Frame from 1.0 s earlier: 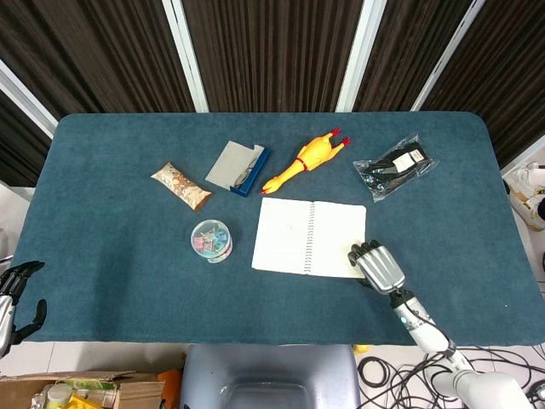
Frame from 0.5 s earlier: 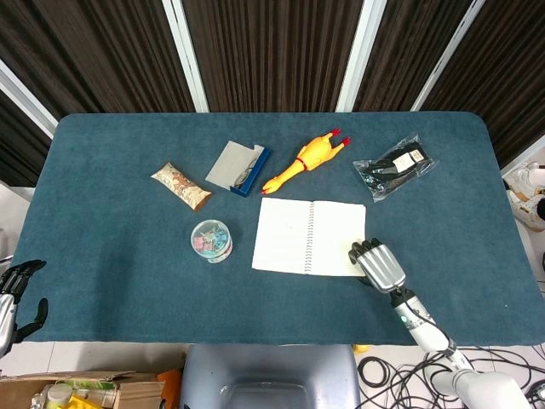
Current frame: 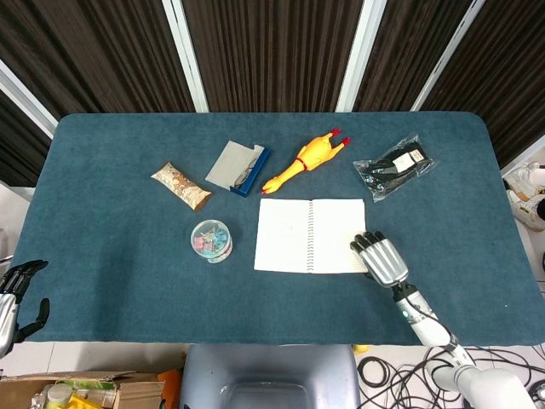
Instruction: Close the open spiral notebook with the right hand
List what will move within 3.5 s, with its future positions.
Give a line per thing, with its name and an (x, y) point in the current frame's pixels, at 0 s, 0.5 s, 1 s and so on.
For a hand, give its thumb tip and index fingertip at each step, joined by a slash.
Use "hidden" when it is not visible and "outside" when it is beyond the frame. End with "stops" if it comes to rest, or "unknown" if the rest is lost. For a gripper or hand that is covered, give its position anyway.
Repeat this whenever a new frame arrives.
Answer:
spiral notebook with tan cover: (311, 236) (307, 233) (301, 229) (285, 229) (278, 229) stops
right robot hand: (363, 271)/(352, 245) (356, 259)/(341, 230) (337, 245)/(325, 222) (318, 245)/(304, 221) (284, 242)/(264, 210) (281, 249)/(263, 217) (289, 240)/(272, 207) (327, 246)/(314, 210)

